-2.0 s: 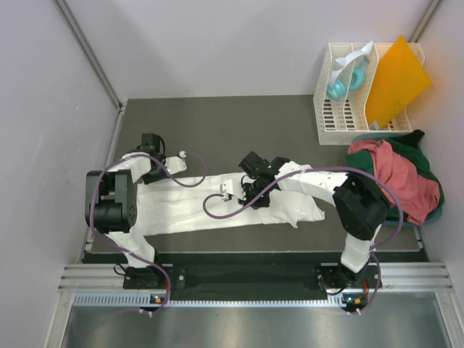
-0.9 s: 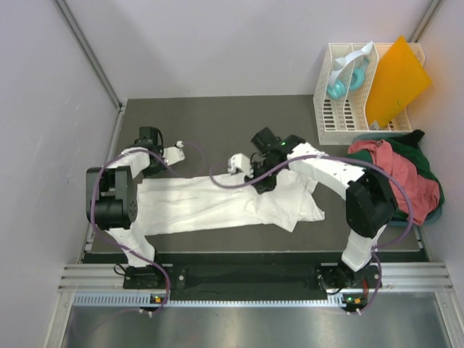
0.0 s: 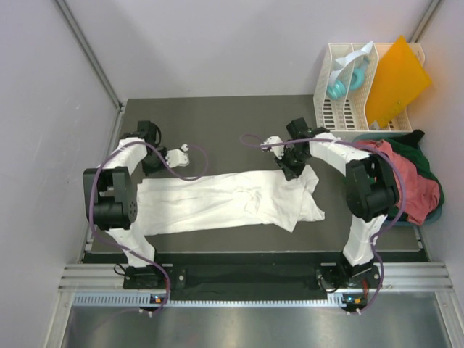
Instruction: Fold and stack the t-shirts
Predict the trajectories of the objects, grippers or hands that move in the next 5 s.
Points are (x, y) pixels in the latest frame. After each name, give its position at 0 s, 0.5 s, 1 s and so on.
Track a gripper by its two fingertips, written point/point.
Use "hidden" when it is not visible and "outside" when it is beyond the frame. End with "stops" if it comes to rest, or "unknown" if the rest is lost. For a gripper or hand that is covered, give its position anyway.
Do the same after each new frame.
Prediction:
robot's left gripper: (155, 174)/(155, 174) (157, 182)/(157, 182) (156, 190)/(156, 190) (152, 185)/(152, 185) (151, 181)/(152, 183) (154, 181)/(155, 186) (157, 187)/(157, 191) (156, 184)/(156, 188) (156, 189)/(156, 194) (157, 193)/(157, 193) (155, 183)/(154, 188)
robot's right gripper: (288, 179)/(288, 179) (294, 180)/(294, 180) (293, 179)/(294, 179) (294, 176)/(294, 176) (294, 173)/(294, 173) (294, 174)/(296, 168) stops

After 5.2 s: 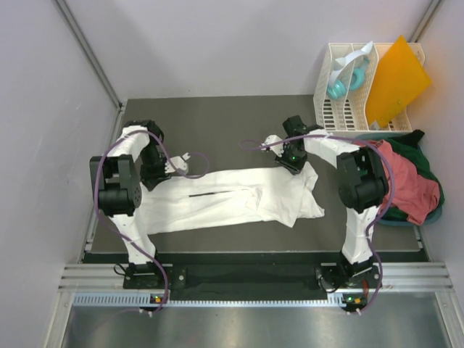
robot's left gripper: (152, 185)/(151, 191) (150, 184)/(150, 189) (150, 183)/(150, 189) (149, 187)/(148, 193) (149, 190)/(149, 190) (146, 180)/(146, 180) (144, 193)/(144, 193) (143, 192)/(143, 192) (147, 207)/(147, 207) (143, 213)/(143, 216) (141, 199)/(137, 217)

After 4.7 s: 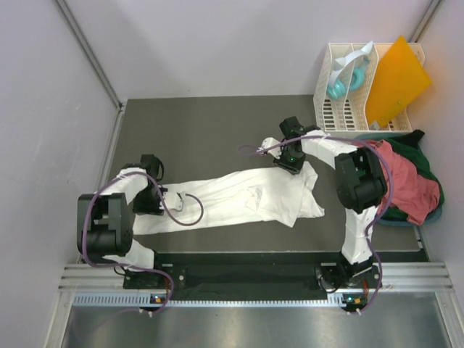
robot's left gripper: (143, 203)/(140, 214) (138, 199)/(133, 220) (124, 167)/(129, 189) (141, 171)/(143, 179) (156, 181)/(156, 181) (158, 183)/(158, 183) (161, 193)/(161, 193) (162, 197)/(162, 197) (156, 196)/(156, 196) (152, 193)/(152, 193) (149, 187)/(151, 192)
robot's right gripper: (292, 174)/(294, 168) (292, 182)/(294, 173) (295, 184)/(297, 170) (287, 161)/(291, 153) (291, 159)/(291, 158) (300, 164)/(300, 164) (300, 175)/(300, 175) (300, 180)/(300, 180) (301, 179)/(302, 179) (307, 176)/(307, 176) (307, 176)/(307, 176)

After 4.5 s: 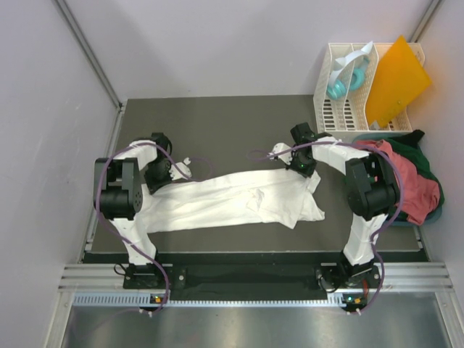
robot's left gripper: (152, 193)/(152, 193) (150, 189)/(150, 191) (144, 183)/(147, 197) (130, 165)/(136, 184) (126, 155)/(135, 174) (124, 156)/(134, 177) (122, 153)/(134, 172) stops
robot's right gripper: (307, 176)/(307, 176) (307, 176)/(307, 176) (306, 176)/(307, 175) (306, 181)/(309, 172) (263, 186)/(262, 176) (251, 185)/(250, 177) (246, 191)/(245, 183) (244, 194)/(243, 186) (245, 192)/(245, 192) (250, 199)/(248, 193) (250, 199)/(249, 193)

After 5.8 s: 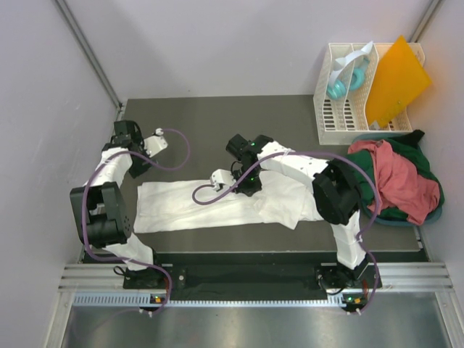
white t-shirt: (233, 201) (233, 201) (233, 201) (233, 201) (233, 201) (233, 201) (233, 201) (233, 201) (233, 200) (233, 197) (235, 190)
robot's left gripper: (125, 153)/(137, 171) (126, 152)/(138, 170) (128, 149)/(140, 167) (148, 172)/(148, 172) (153, 174)/(153, 174) (151, 188)/(151, 188) (148, 185)/(148, 185) (145, 187)/(145, 187) (140, 176)/(145, 189) (126, 145)/(139, 164) (122, 146)/(137, 165)
robot's right gripper: (249, 196)/(249, 196) (252, 202)/(250, 199) (255, 182)/(254, 180) (290, 169)/(290, 168) (297, 171)/(297, 171) (299, 173)/(299, 173) (299, 172)/(299, 172) (300, 172)/(300, 172) (300, 172)/(300, 171) (297, 169)/(297, 168) (290, 154)/(291, 154)

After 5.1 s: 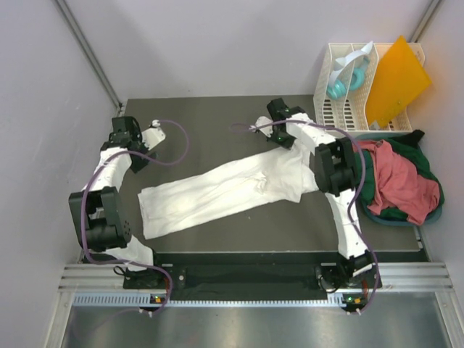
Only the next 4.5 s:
white t-shirt: (235, 189) (234, 179) (234, 173) stops
robot's left gripper: (122, 146)/(137, 164) (122, 146)/(138, 165) (127, 149)/(144, 168) (129, 148)/(145, 167) (132, 148)/(148, 167) (131, 148)/(148, 167) (130, 150)/(147, 169) (128, 152)/(145, 172) (124, 150)/(141, 169) (98, 147)/(123, 158)
robot's right gripper: (288, 148)/(288, 148) (276, 120)/(277, 117) (267, 116)/(278, 101) (287, 152)/(295, 139) (285, 141)/(285, 141) (264, 151)/(264, 150) (259, 156)/(259, 155) (258, 163)/(258, 163) (251, 168)/(253, 155) (233, 199)/(230, 184)

